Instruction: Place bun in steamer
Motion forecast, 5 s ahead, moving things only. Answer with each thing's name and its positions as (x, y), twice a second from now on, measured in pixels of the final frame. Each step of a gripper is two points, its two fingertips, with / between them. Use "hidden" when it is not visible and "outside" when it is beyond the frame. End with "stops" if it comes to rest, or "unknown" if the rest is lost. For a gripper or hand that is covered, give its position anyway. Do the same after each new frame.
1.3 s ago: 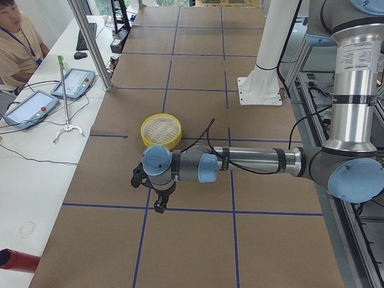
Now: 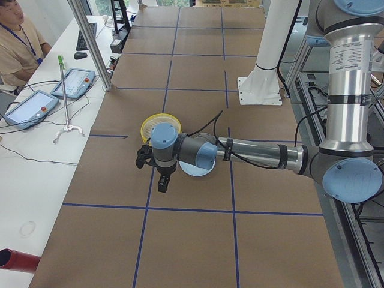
white steamed bun: hidden hidden (197, 160) (197, 159) (197, 158) (197, 157) (185, 145) (168, 130) (163, 129) stops
black two-finger gripper: (162, 192)/(164, 184) (175, 181)/(176, 174) (188, 170)/(188, 163) (192, 166)/(192, 159) (193, 163)/(193, 157) (194, 160)/(195, 155) (183, 148)/(184, 143) (167, 133)/(167, 129) (163, 132)/(163, 128) (163, 134)/(164, 129) (159, 134)/(160, 129)

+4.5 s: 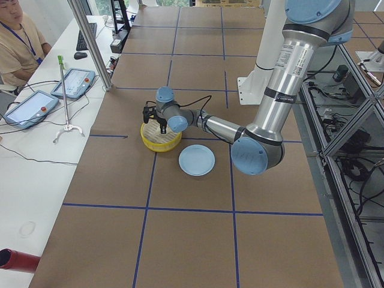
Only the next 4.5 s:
black two-finger gripper: (163, 134)/(164, 129) (159, 134)/(160, 129) (155, 135)/(156, 129) (151, 143)/(152, 137) (151, 182)/(152, 175) (159, 211)/(160, 203) (169, 223)/(170, 214) (169, 223)/(169, 215) (168, 224)/(169, 215) (166, 220)/(167, 212)

